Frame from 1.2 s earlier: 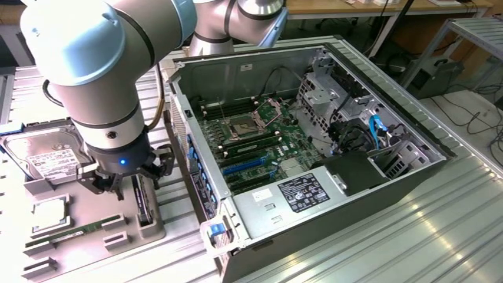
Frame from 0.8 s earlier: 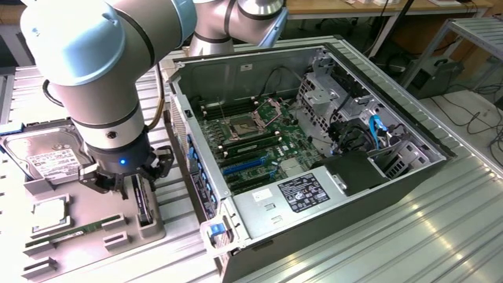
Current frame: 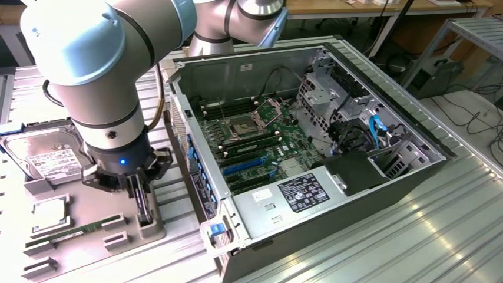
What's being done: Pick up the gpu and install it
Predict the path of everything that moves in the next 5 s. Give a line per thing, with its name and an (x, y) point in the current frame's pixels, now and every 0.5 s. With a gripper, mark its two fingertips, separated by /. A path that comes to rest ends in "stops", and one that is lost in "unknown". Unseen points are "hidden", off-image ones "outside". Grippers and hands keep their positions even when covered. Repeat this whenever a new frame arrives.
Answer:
black graphics card: (141, 200) (140, 199) (140, 198) (140, 197) (139, 197) (138, 194) (136, 190) (135, 187) (133, 184) (132, 180) (130, 177)
gripper: (149, 189)/(131, 194) (145, 190)/(135, 193) (145, 190)/(135, 193) (145, 189)/(135, 192) (144, 187)/(134, 190) (143, 184)/(133, 187) (142, 181)/(131, 184) (141, 178)/(130, 181) (140, 175)/(129, 178) (139, 172)/(128, 175) (138, 169)/(127, 172)

